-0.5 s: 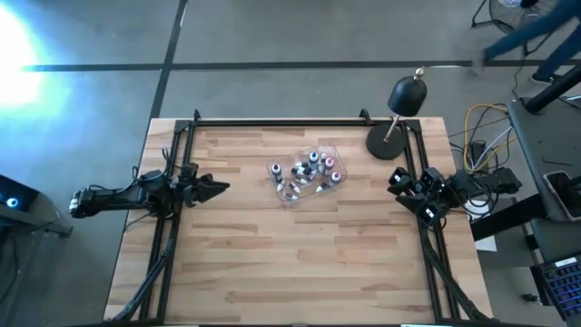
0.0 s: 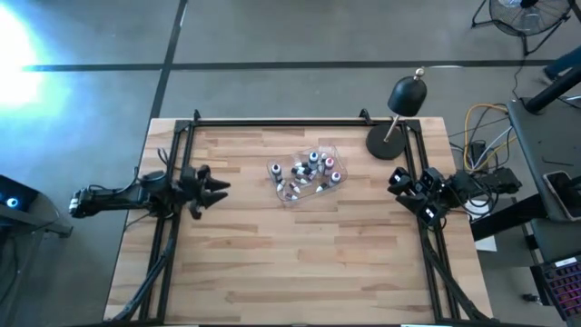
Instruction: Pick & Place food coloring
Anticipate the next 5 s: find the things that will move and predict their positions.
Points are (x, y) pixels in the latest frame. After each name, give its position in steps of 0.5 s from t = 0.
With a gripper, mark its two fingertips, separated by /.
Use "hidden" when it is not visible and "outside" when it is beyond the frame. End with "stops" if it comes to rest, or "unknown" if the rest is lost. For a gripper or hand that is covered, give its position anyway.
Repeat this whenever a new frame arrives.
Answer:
robot's right gripper: (394, 198)/(387, 190) (394, 198)/(387, 190) (394, 198)/(387, 190) (394, 198)/(387, 190) (388, 202)/(382, 193) (377, 208)/(374, 196) (369, 203)/(367, 192) (370, 208)/(368, 197) stops

